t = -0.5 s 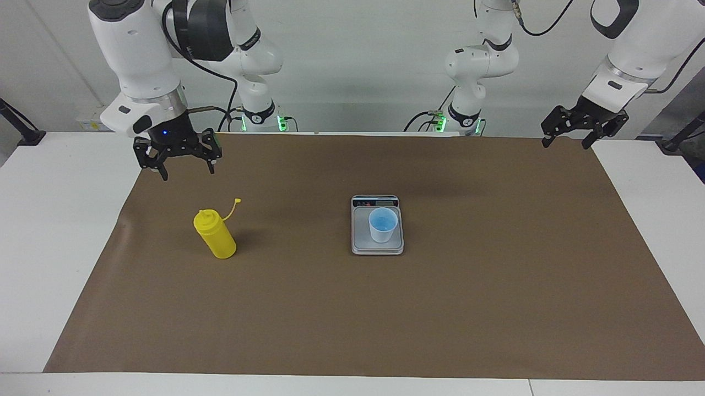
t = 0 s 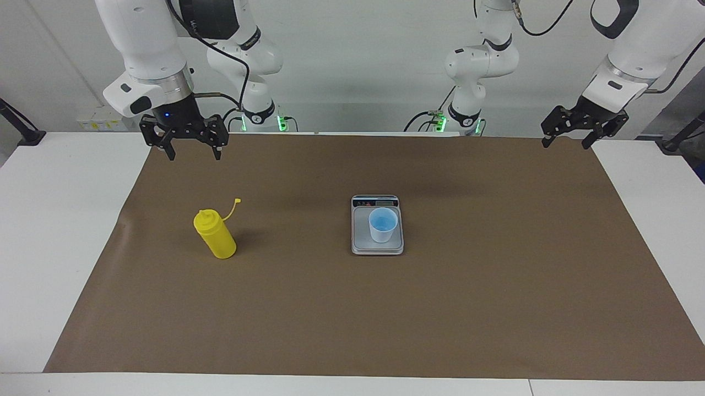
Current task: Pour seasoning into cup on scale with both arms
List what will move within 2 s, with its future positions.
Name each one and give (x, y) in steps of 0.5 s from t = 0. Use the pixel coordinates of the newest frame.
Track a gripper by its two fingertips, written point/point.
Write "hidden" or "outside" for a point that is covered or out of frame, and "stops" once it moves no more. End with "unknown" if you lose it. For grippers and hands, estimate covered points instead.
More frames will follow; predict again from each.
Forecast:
robot's right gripper: (175, 156)/(217, 157) (186, 150)/(227, 149) (192, 156)/(231, 156) (194, 157)/(233, 157) (197, 153)/(236, 152)

